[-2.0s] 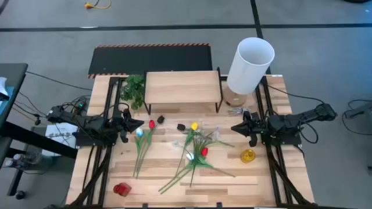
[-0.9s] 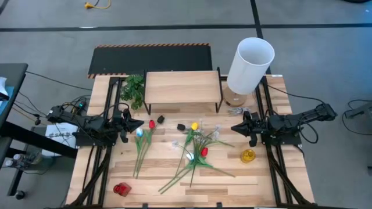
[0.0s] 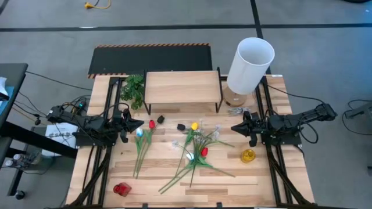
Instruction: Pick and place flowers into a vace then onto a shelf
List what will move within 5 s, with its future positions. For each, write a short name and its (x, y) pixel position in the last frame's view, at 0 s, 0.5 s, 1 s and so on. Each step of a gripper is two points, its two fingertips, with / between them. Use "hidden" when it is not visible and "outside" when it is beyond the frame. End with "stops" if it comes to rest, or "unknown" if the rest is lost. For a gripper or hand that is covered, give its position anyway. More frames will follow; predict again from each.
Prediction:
robot's right gripper: (231, 128)/(231, 128) (231, 128)/(231, 128) (231, 128)/(231, 128) (232, 126)/(232, 126) (233, 126)/(233, 126) (257, 125)/(257, 125) (245, 142)/(245, 142) (252, 148)/(252, 148) (254, 148)/(254, 148) (253, 151)/(253, 151) (252, 158)/(259, 153)

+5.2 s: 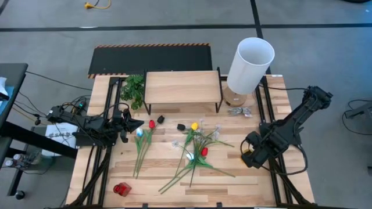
yellow glass vase: (248, 156) (247, 156) hidden hidden hidden (230, 152) (216, 139) (199, 122) (185, 105) (191, 92) (199, 84)
robot's right gripper: (251, 157)/(259, 151) (246, 157)/(254, 150) (246, 157)/(253, 150) (248, 157)/(253, 152) (248, 157)/(252, 153) (237, 154)/(241, 150) (210, 136)/(213, 132) (196, 112)/(198, 108) (187, 102)/(189, 96) (195, 88)/(198, 83) (202, 82)/(205, 77)

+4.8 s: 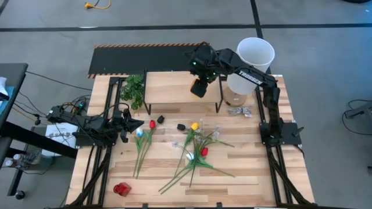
yellow glass vase: (196, 87) (204, 81) stops
robot's left gripper: (144, 123)/(144, 123) (144, 123)/(144, 123) (144, 123)/(144, 123) (144, 123)/(144, 123) (144, 123)/(144, 123) (144, 123)/(144, 123) (144, 123)/(144, 123) (144, 123)/(144, 123) (145, 123)/(145, 123) (144, 122)/(144, 122) (133, 129)/(133, 129)
robot's right gripper: (199, 84)/(202, 79) (205, 79)/(207, 74) (206, 78)/(208, 73) (206, 80)/(208, 75) (206, 82)/(208, 74) (208, 83)/(210, 74) (210, 77)/(213, 69) (212, 90)/(215, 82) (219, 124)/(220, 116) (231, 157)/(232, 152) (252, 175)/(252, 174)

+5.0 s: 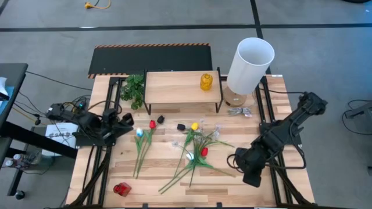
robot's left gripper: (133, 129)/(133, 129) (151, 142)/(151, 142) (138, 168)/(138, 168) (122, 190)/(122, 190) (112, 187)/(112, 187) (106, 188)/(109, 192) (112, 181)/(118, 189) (117, 185)/(123, 193) stops
robot's right gripper: (252, 175)/(252, 174) (250, 179)/(250, 179) (245, 176)/(245, 176) (240, 173)/(240, 173) (238, 174)/(238, 174) stops

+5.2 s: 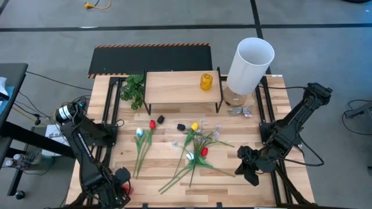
red glass vase: (124, 190) (146, 186) (174, 157) (175, 123) (163, 93) (159, 81) (161, 83) (161, 83) (161, 85) (160, 85) (167, 86)
robot's left gripper: (119, 189)/(123, 194) (141, 183)/(144, 188) (167, 154)/(171, 159) (167, 116)/(171, 120) (157, 89)/(162, 91) (155, 83)/(160, 83) (155, 79)/(160, 80) (156, 81)/(161, 82) (155, 82)/(160, 83) (155, 83)/(161, 83) (161, 82)/(167, 83)
robot's right gripper: (235, 174)/(235, 174) (235, 173)/(235, 173) (235, 173)/(235, 173) (235, 173)/(235, 173) (233, 170)/(233, 170) (229, 165)/(229, 165) stops

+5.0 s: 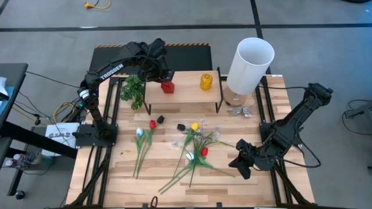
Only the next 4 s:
robot's left gripper: (161, 82)/(167, 83) (160, 81)/(165, 82) (160, 81)/(165, 82) (158, 81)/(165, 83) (160, 85)/(167, 86) (155, 83)/(162, 85) (155, 83)/(162, 86) (150, 82)/(157, 85) (146, 109)/(151, 115)
robot's right gripper: (229, 166)/(229, 166) (229, 166)/(229, 166) (229, 166)/(229, 166) (229, 166)/(229, 166) (229, 166)/(229, 166) (229, 166)/(229, 166) (229, 166)/(229, 166) (229, 166)/(229, 166) (233, 176)/(233, 176)

